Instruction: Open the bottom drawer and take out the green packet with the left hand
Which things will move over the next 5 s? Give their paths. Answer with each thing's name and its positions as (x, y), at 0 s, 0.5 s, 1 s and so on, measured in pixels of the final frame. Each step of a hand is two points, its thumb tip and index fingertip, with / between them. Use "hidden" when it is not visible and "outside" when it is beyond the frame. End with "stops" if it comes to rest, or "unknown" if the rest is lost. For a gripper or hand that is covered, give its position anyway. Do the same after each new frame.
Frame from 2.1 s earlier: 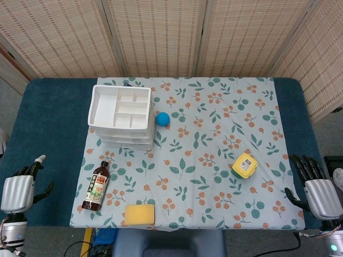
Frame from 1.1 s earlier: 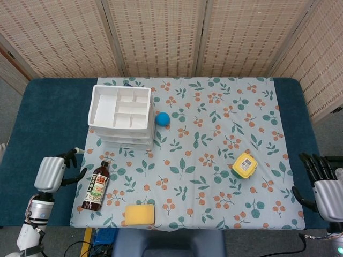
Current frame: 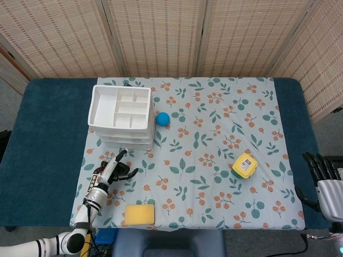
left robot hand: (137, 169)/(127, 149) (135, 162)/(129, 144) (134, 157)/(129, 142) (134, 153)/(127, 141) (135, 150)/(127, 141) (134, 147)/(128, 141) (134, 146)/(128, 141) (133, 149)/(127, 144) (132, 154)/(126, 148) (129, 162)/(124, 150) (126, 170)/(122, 150)
right robot hand: (296, 187)/(304, 154) (297, 187)/(305, 154) (299, 188)/(308, 155) (301, 189)/(310, 156) stops

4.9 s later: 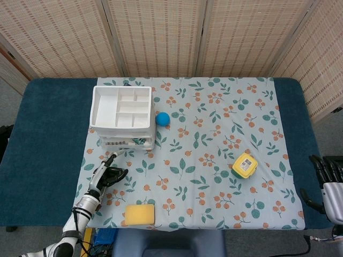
clear plastic drawer: (127, 135) (127, 135) (127, 135) (127, 136) (126, 140) (125, 148) (125, 152) stops
small green packet: (139, 140) (139, 140) (139, 140) (139, 141) (138, 145) (137, 153) (138, 158) stops
left robot hand: (127, 170)/(123, 152) (123, 170)/(119, 146) (121, 165)/(116, 141) (120, 165)/(118, 143) (120, 168)/(119, 148) (118, 174)/(118, 157) (118, 178)/(118, 160) (116, 175)/(118, 155) (116, 154)/(126, 140) (130, 159)/(141, 149) (134, 160)/(145, 152)
right robot hand: (301, 190)/(310, 156) (303, 190)/(312, 157) (304, 191)/(315, 158) (305, 190)/(315, 158) (305, 191)/(316, 158) (305, 191)/(315, 158) (306, 191)/(316, 158) (313, 187)/(324, 155) (316, 187)/(326, 153) (316, 190)/(326, 156) (317, 191)/(326, 157)

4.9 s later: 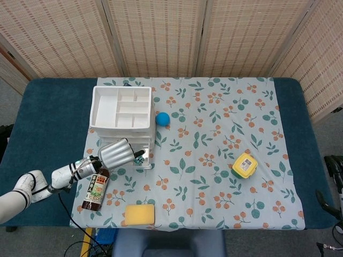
small green packet: (138, 158) (138, 158) (138, 158) (138, 158) hidden hidden hidden hidden (132, 156) (117, 154) (93, 153)
left robot hand: (134, 160)/(145, 152) (135, 161)/(145, 153) (136, 161)/(145, 155) (137, 162)/(145, 157) (138, 162)/(145, 157) (139, 161)/(144, 157) (139, 161)/(144, 157) (137, 159)/(143, 155) (131, 157)/(137, 153) (115, 157)/(121, 149) (91, 158)/(94, 147)

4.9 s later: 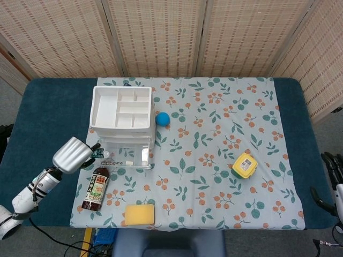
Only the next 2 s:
small green packet: (98, 153) (74, 151) (78, 154) (88, 160) (88, 160)
left robot hand: (95, 159)/(99, 148) (73, 156)/(76, 145) (77, 160)/(79, 148) (85, 162)/(89, 143) (69, 157)/(68, 128)

